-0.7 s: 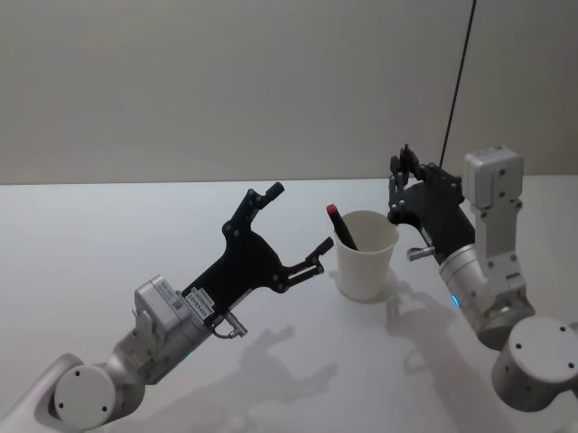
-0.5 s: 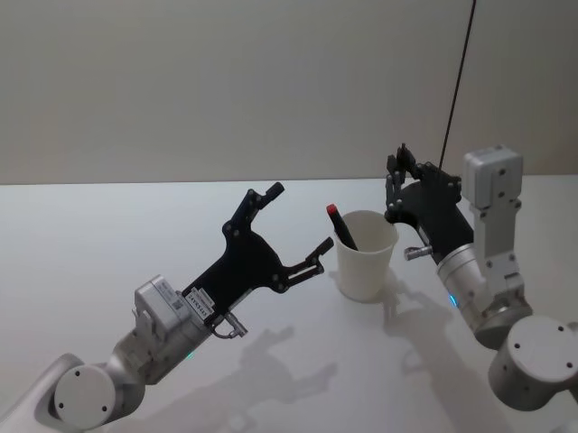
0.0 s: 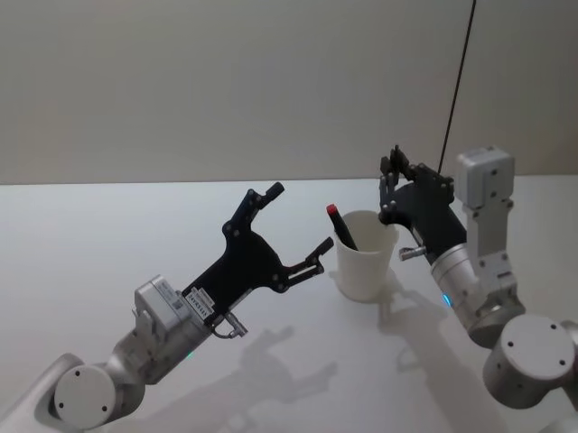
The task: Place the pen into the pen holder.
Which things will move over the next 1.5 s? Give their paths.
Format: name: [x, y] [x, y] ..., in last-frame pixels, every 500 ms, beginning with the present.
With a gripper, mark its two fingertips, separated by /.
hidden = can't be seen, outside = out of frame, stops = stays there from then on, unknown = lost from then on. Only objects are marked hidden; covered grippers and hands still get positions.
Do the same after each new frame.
black pen: [392, 171] [371, 258] [368, 262] [368, 262]
robot's right gripper: [384, 164]/[394, 160] [369, 174]/[391, 166] [354, 181]/[401, 162] [350, 183]/[407, 161]

